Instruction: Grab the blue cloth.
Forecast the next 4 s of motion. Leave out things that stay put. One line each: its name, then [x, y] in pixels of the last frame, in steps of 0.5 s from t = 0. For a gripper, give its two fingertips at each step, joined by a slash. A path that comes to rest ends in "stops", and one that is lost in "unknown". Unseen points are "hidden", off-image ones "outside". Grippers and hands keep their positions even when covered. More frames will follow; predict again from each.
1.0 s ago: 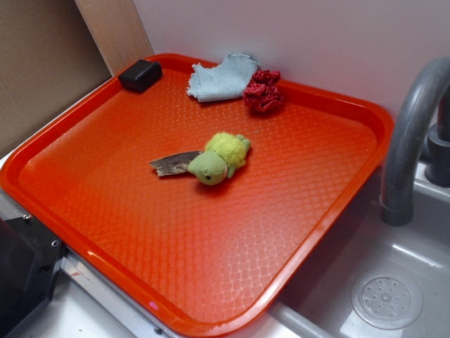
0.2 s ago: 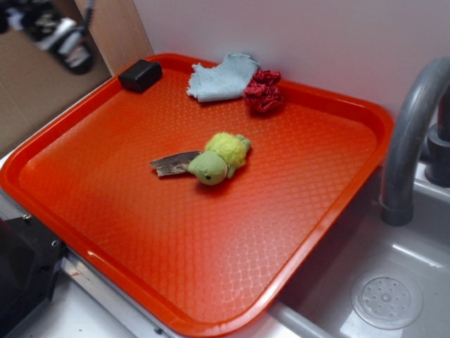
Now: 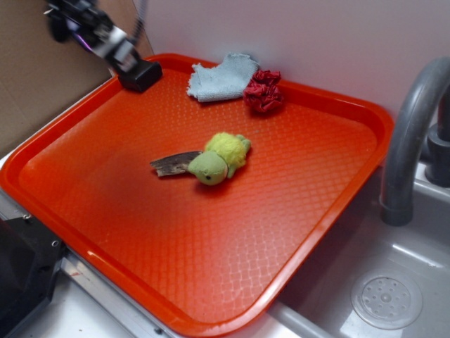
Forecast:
light blue cloth: [222, 79] [222, 79] [222, 79] [222, 79] [222, 77] [222, 76] [221, 74] [199, 72] [161, 70]
robot's right gripper: [97, 42]/[126, 57] [110, 48]/[141, 63] [137, 69]/[167, 87] [160, 79]/[190, 97] [181, 76]/[211, 94] [195, 79]/[221, 96] [205, 83]/[219, 93] [206, 87]/[214, 92] [148, 76]/[156, 79]

